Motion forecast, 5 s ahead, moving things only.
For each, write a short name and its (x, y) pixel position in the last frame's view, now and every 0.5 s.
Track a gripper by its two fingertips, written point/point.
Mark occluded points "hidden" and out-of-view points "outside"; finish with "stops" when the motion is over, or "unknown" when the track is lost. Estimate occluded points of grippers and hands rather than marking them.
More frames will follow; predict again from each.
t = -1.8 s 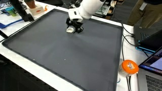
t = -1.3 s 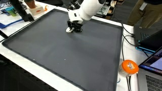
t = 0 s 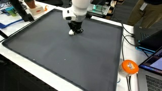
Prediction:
small white lump: (72, 32) (72, 32) (72, 29) (73, 29) (73, 29) (74, 29) (73, 27) (75, 28) (76, 30) (75, 32) (73, 32)
gripper: (74, 34)/(74, 34) (75, 34)/(77, 35) (74, 31)/(81, 35) (76, 32)/(85, 36) (76, 34)/(85, 38) (77, 31)/(87, 34) (76, 29)/(85, 32) (77, 30)/(87, 31) (79, 31)/(89, 31) (77, 34)/(87, 35) (75, 35)/(83, 38)

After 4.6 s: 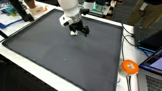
small white lump: (74, 33) (72, 32) (72, 32) (74, 32) (73, 34) (71, 32) (67, 28) (66, 26) (66, 27) (68, 29) (71, 32)
gripper: (76, 34)/(86, 36) (74, 35)/(83, 38) (72, 33)/(81, 38) (77, 34)/(87, 37) (75, 36)/(83, 38) (71, 35)/(80, 39) (68, 29)/(78, 35) (66, 29)/(74, 35) (67, 29)/(76, 35) (69, 31)/(78, 34) (72, 34)/(81, 36)

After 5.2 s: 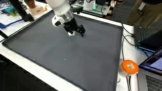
small white lump: (72, 33) (74, 27) (75, 29) (76, 31) (72, 35) (66, 36) (67, 32) (68, 28) (67, 27) (70, 28) (71, 34)
gripper: (73, 35)/(82, 36) (77, 29)/(86, 26) (77, 31)/(84, 27) (77, 32)/(82, 28) (74, 36)/(79, 34) (68, 38)/(74, 37) (64, 32)/(73, 32) (70, 30)/(80, 27) (68, 29)/(78, 27) (73, 30)/(83, 28) (75, 37)/(84, 36)

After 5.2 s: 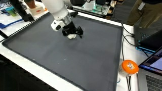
small white lump: (72, 36) (67, 38) stops
gripper: (71, 38)/(81, 37) (64, 34)/(75, 34) (63, 25)/(74, 26) (60, 25)/(71, 29) (63, 16)/(75, 23) (61, 16)/(74, 22) (60, 14)/(73, 19) (59, 21)/(70, 26) (58, 30)/(68, 35) (57, 32)/(67, 38) (59, 33)/(70, 39)

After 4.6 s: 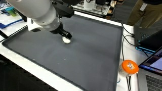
gripper: (58, 32)/(68, 38) (60, 33)/(70, 39) (59, 35)/(69, 41) (60, 34)/(69, 40) (59, 33)/(68, 39) (56, 29)/(66, 37) (56, 28)/(65, 36) (53, 29)/(61, 36) (58, 21)/(68, 26) (57, 29)/(66, 34) (58, 30)/(66, 35)

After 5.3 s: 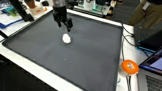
gripper: (60, 27)/(69, 31) (60, 29)/(69, 33) (60, 31)/(68, 35) (60, 32)/(68, 36) (55, 32)/(63, 36) (56, 31)/(65, 35) (54, 30)/(63, 34) (58, 32)/(67, 36) (62, 33)/(72, 36) stops

